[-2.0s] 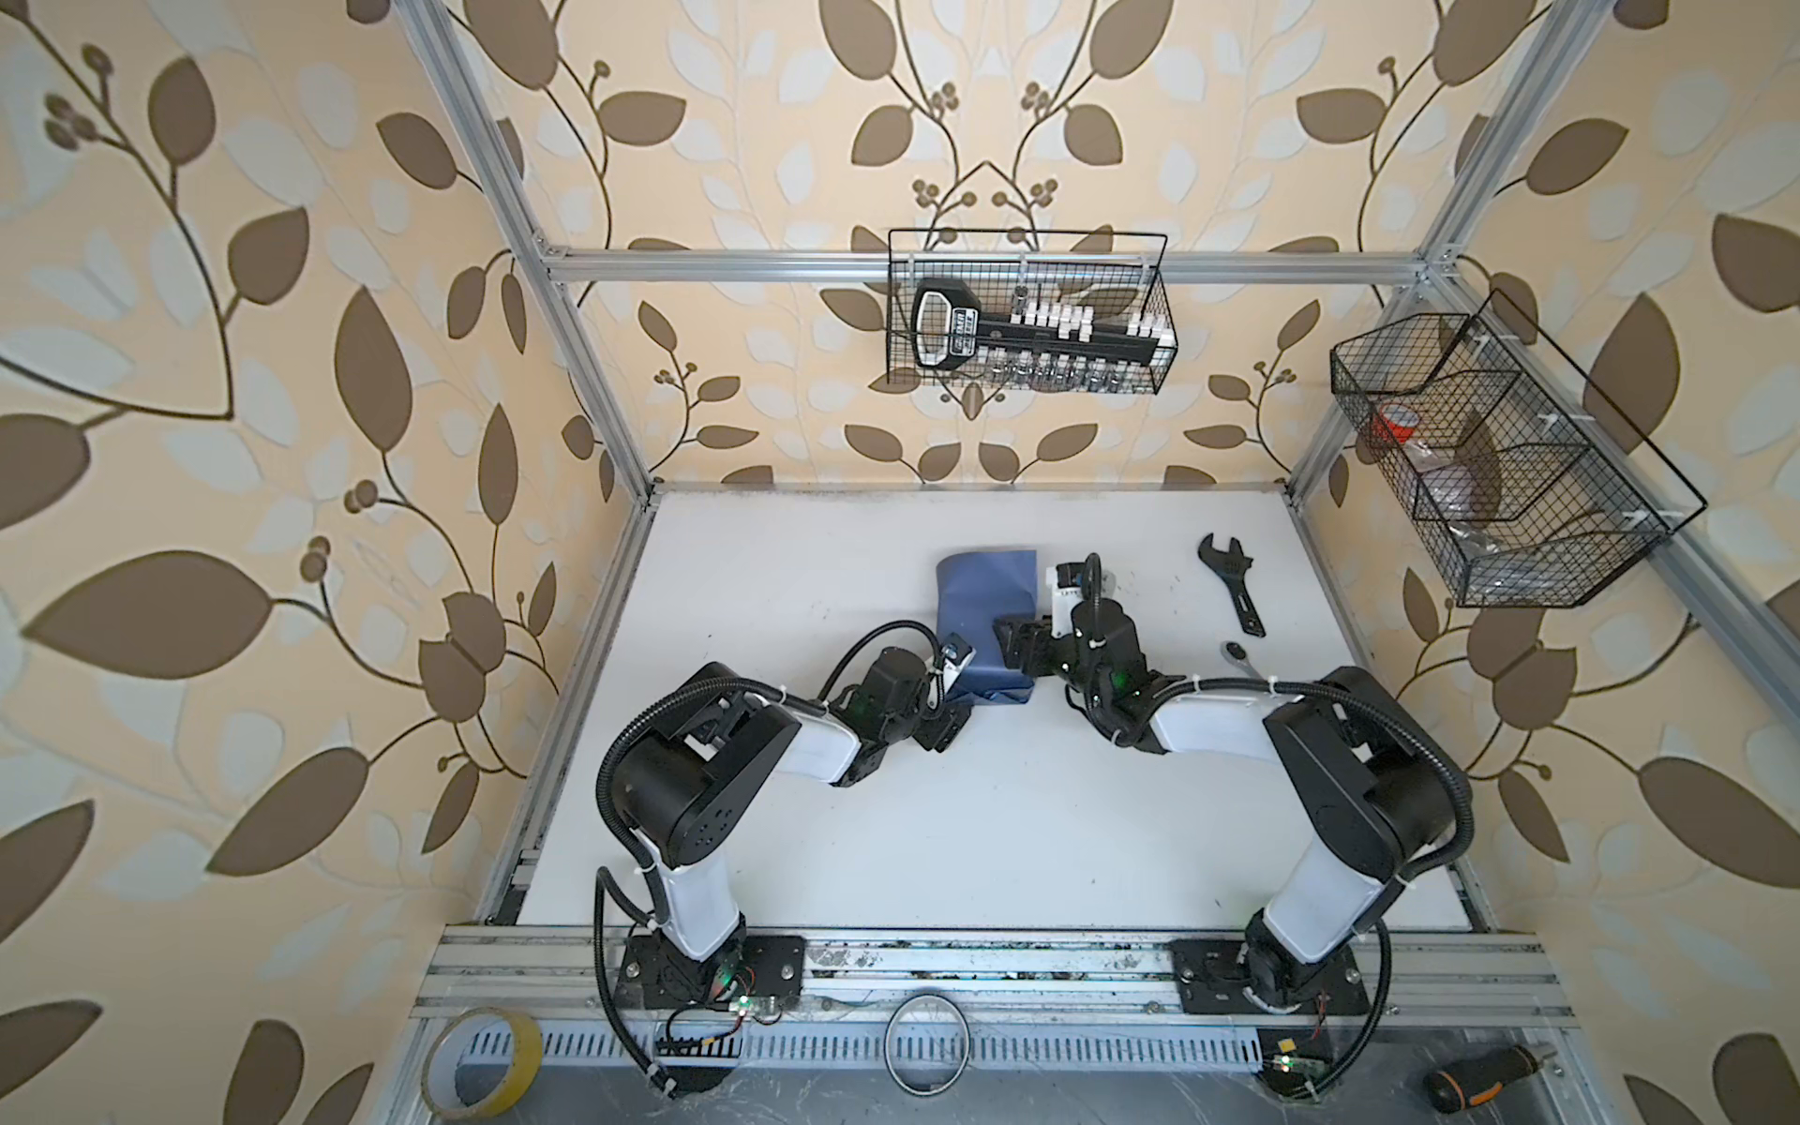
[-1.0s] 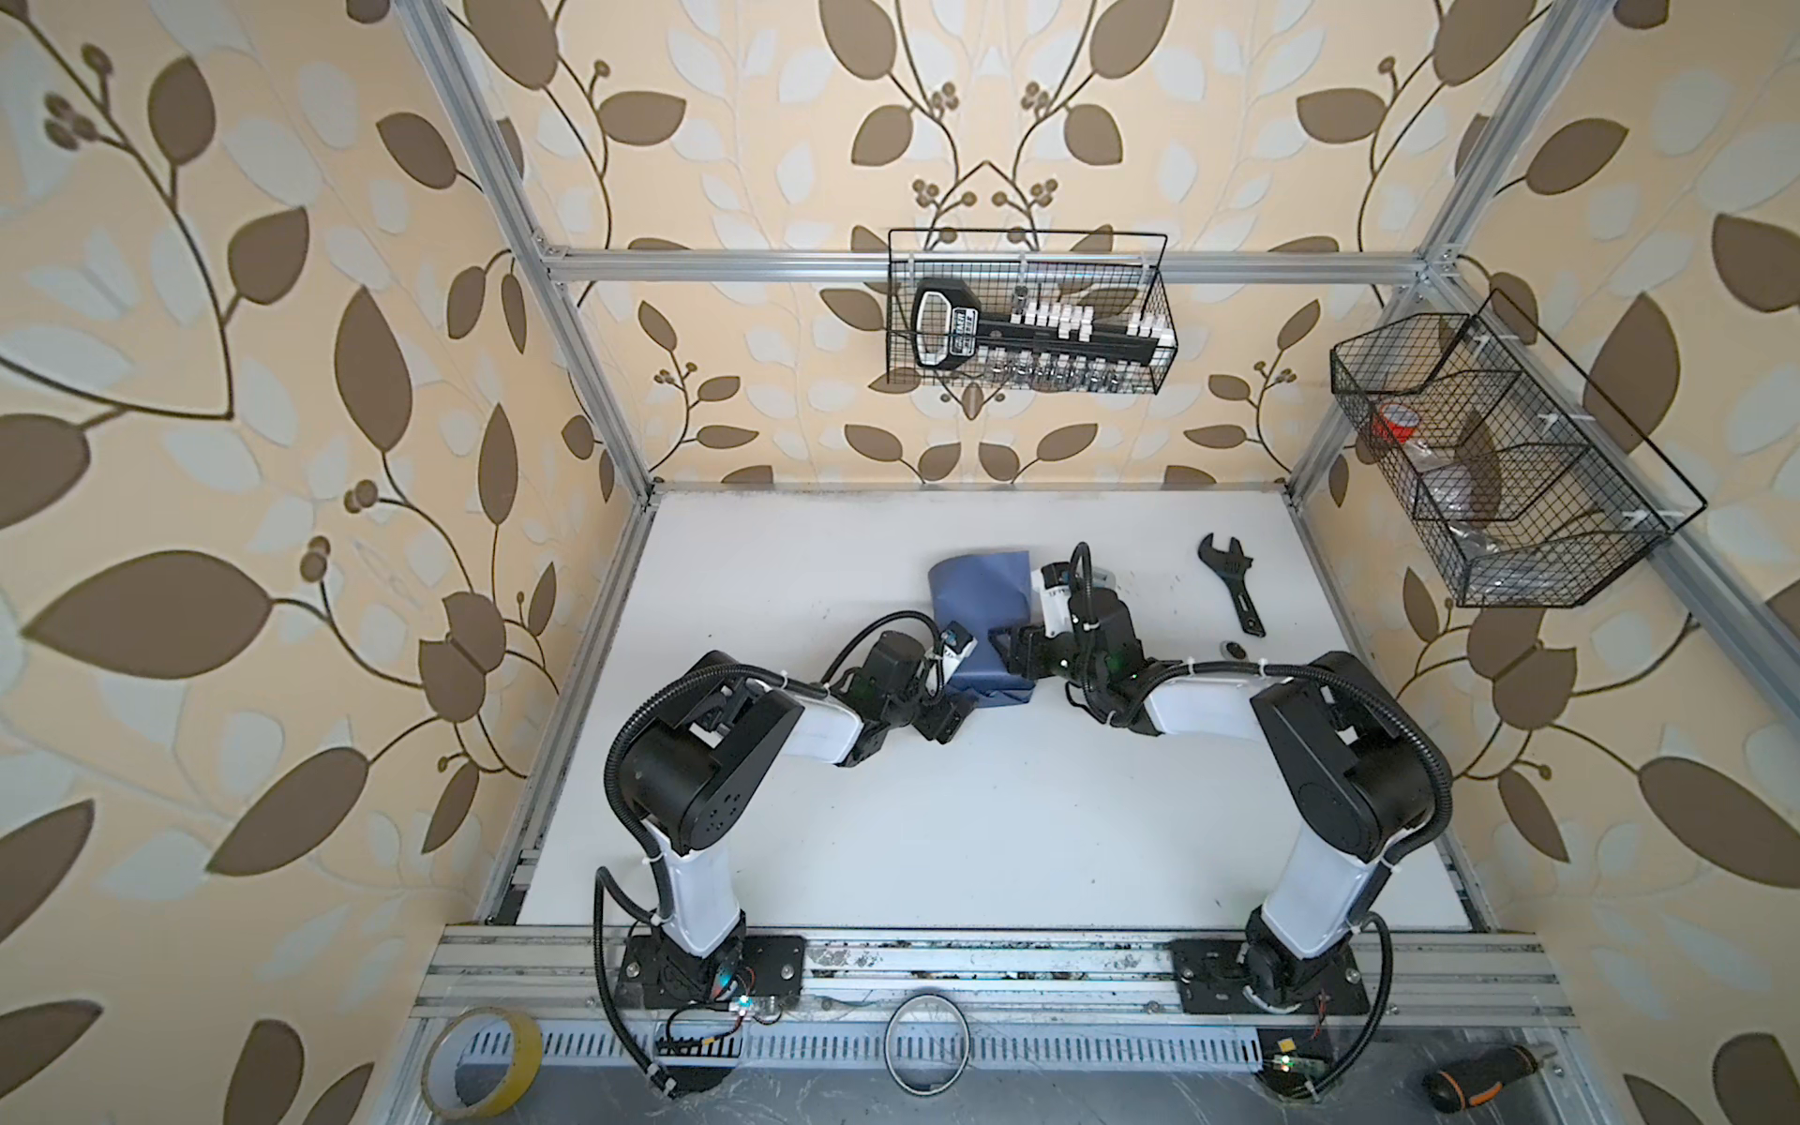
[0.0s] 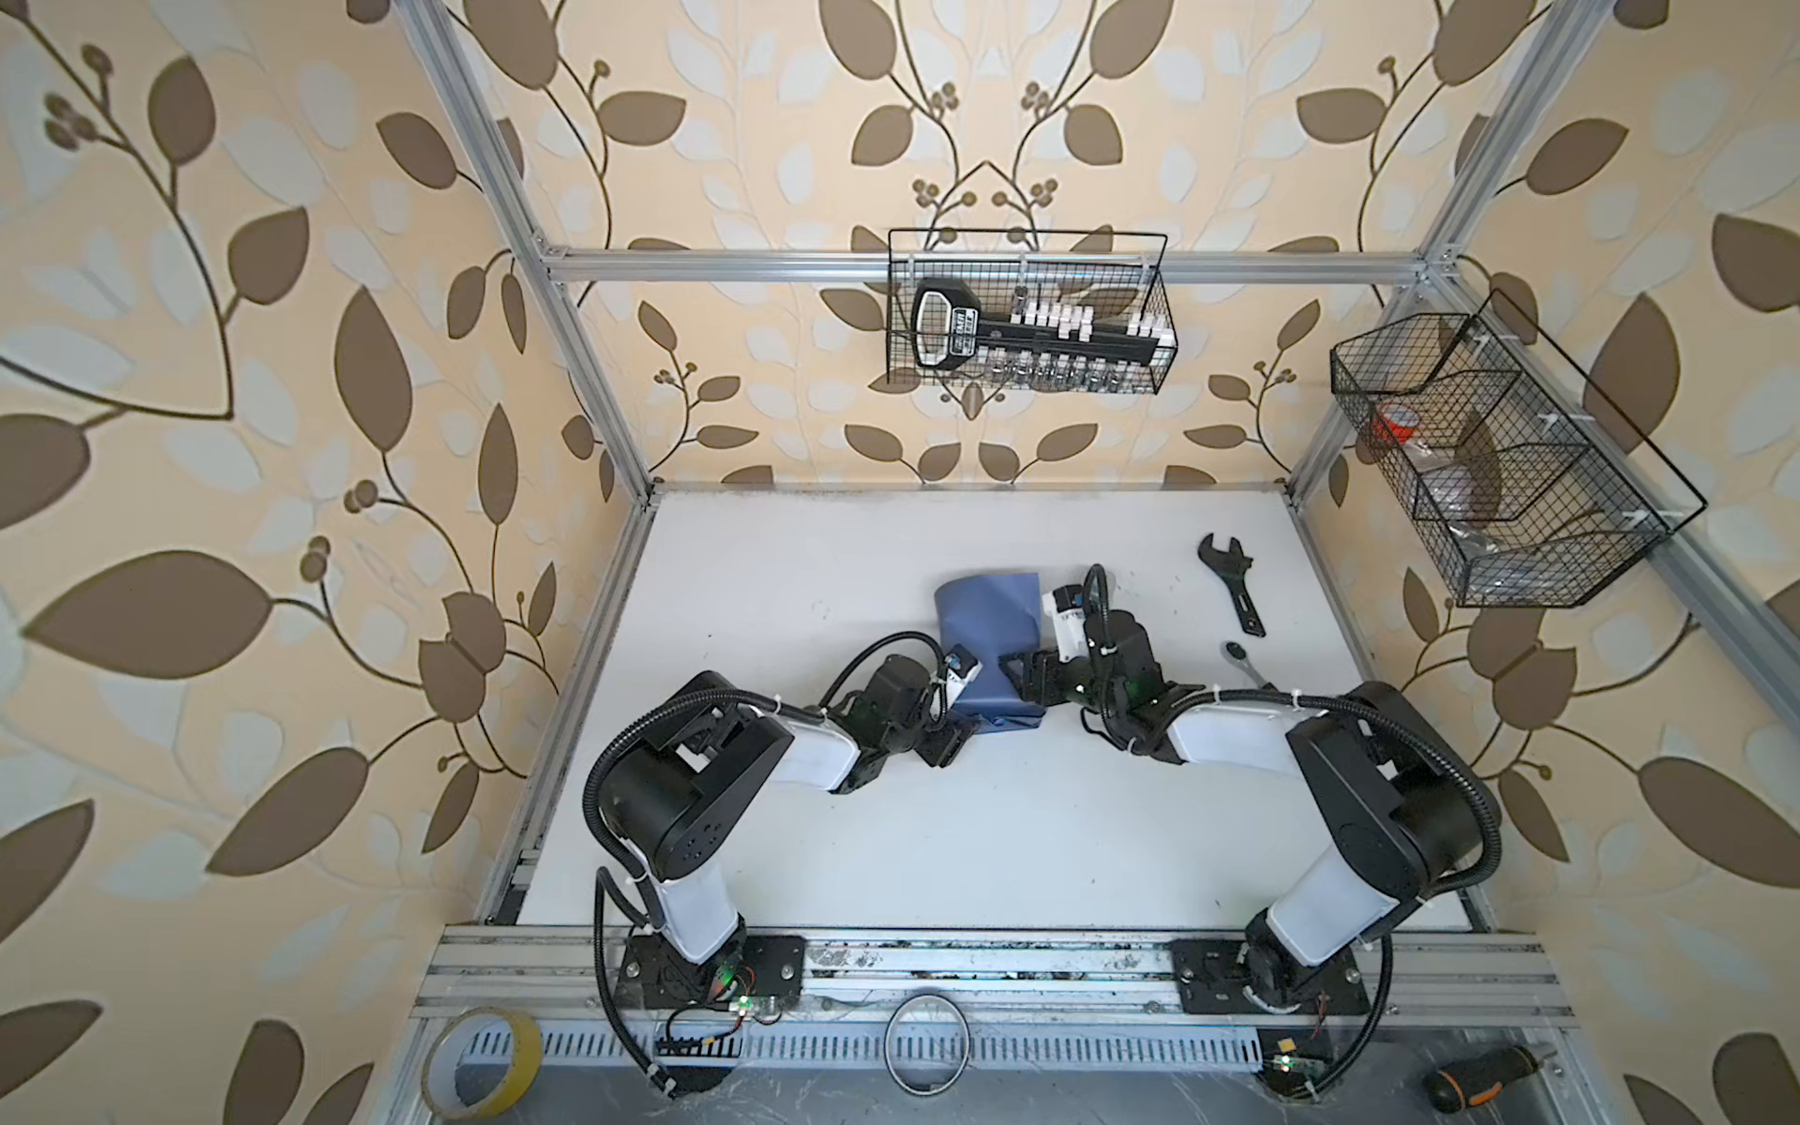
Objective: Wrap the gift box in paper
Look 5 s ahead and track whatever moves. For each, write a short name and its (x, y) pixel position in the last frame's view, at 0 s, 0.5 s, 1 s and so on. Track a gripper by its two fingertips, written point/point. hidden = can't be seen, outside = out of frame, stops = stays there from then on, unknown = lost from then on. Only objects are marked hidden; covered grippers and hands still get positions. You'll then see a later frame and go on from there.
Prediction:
right gripper: (1012, 686)/(1001, 661) (1012, 687)/(1002, 662) (1015, 690)/(1006, 664) (1027, 692)/(1015, 667) (1029, 740)/(1019, 719) (1028, 750)/(1020, 730) (1026, 734)/(1018, 714) (1024, 718)/(1016, 698) (1024, 712)/(1015, 692) (1030, 709)/(1022, 690) (1066, 693)/(1057, 667)

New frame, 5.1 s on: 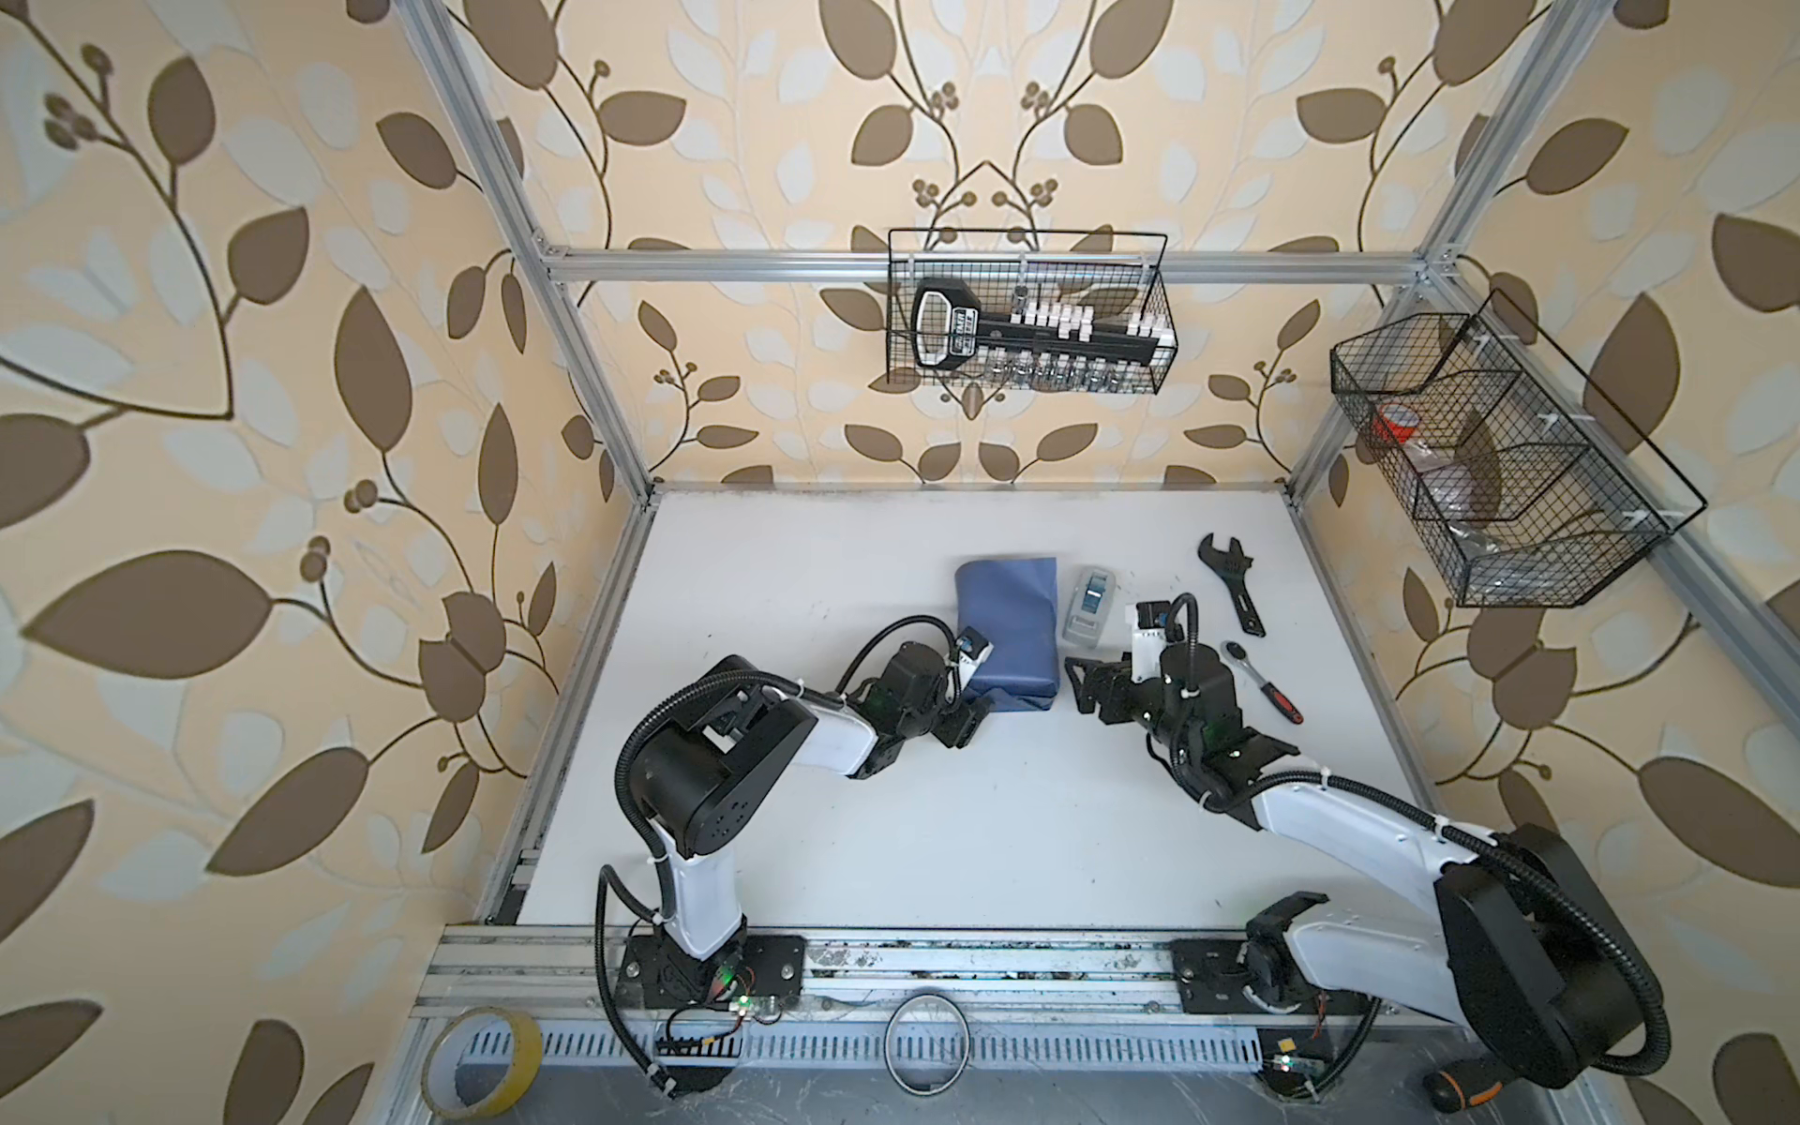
right gripper: (1074, 689)/(1066, 661) (1082, 645)/(1080, 622) (1086, 610)/(1090, 591) (1078, 611)/(1085, 593) (1074, 613)/(1083, 596) (1075, 611)/(1084, 597) (1081, 612)/(1087, 599) (1086, 613)/(1091, 602) (1084, 614)/(1089, 604) stops

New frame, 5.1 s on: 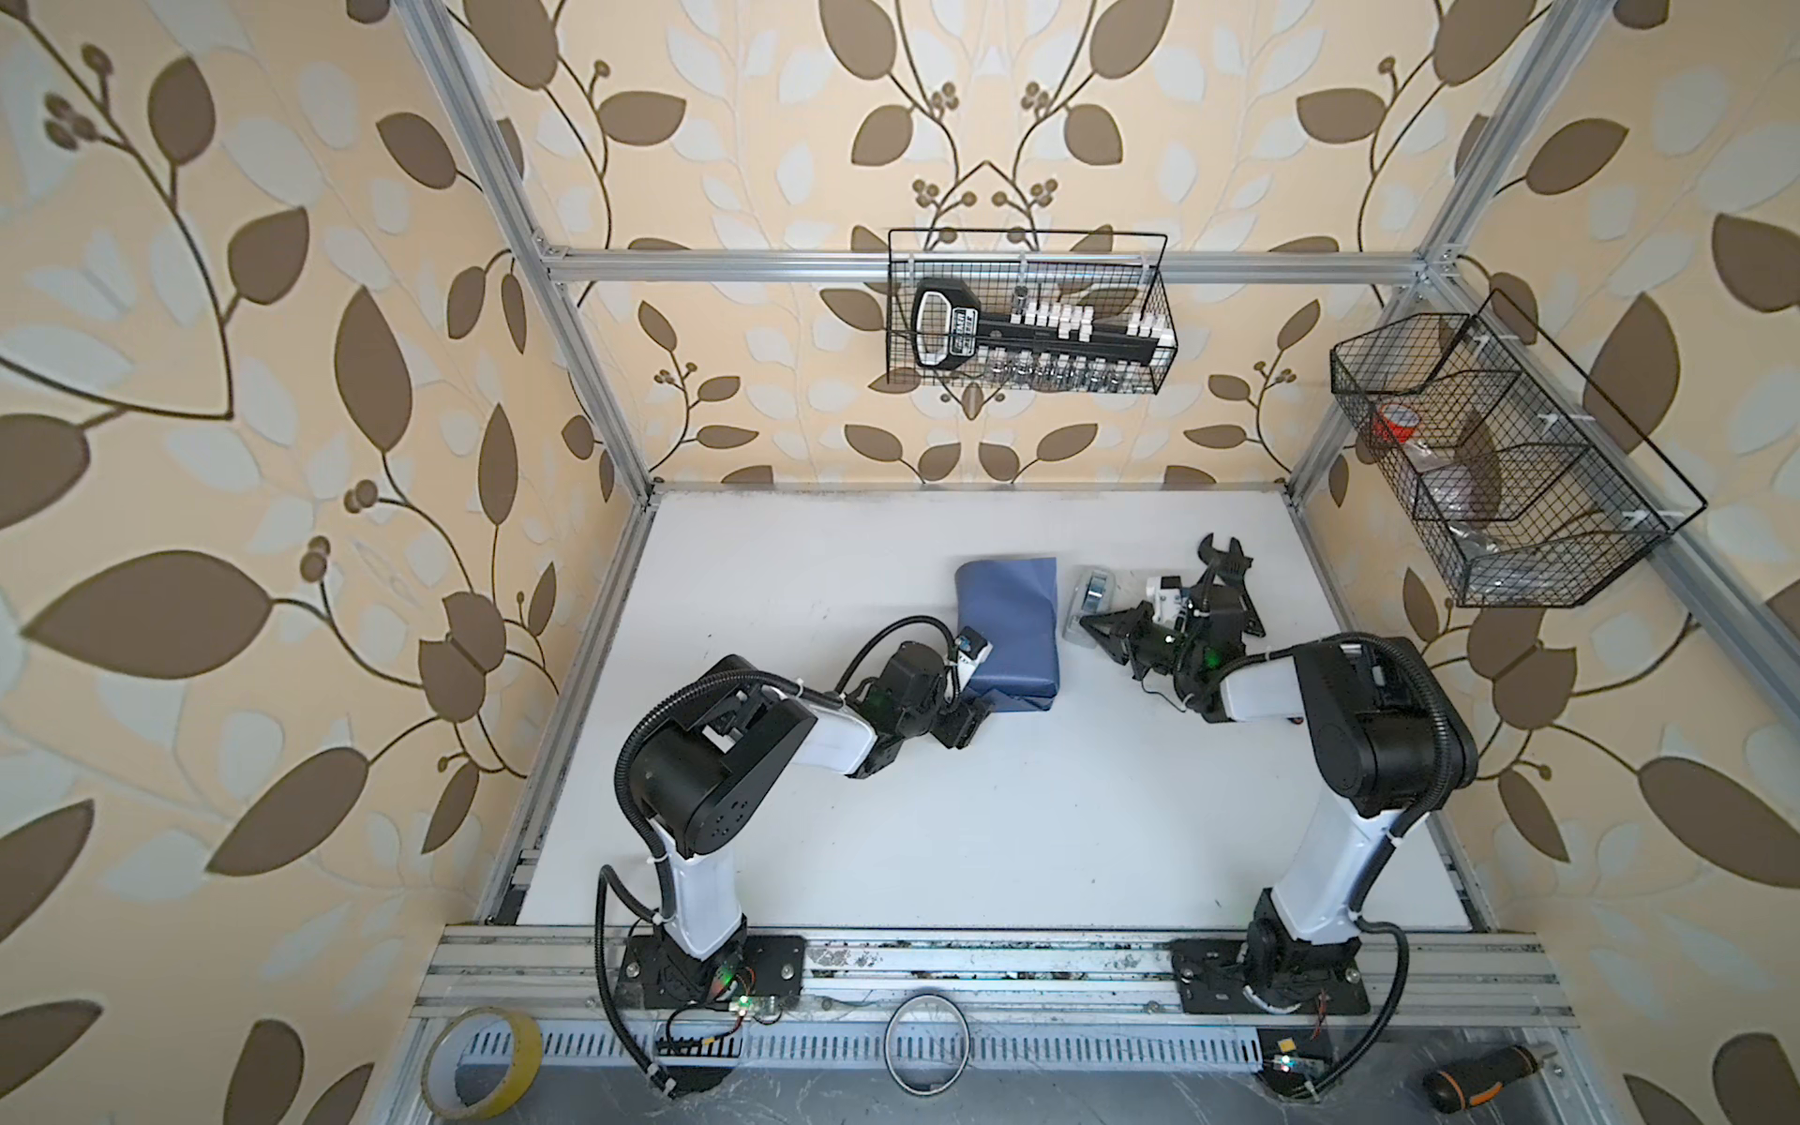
right gripper: (1080, 624)/(1083, 619) (1074, 638)/(1077, 633) (1074, 643)/(1077, 637) (1086, 655)/(1088, 650) (1060, 686)/(1063, 678) (1024, 714)/(1027, 706) (1001, 712)/(1004, 704) (994, 695)/(997, 686) stops

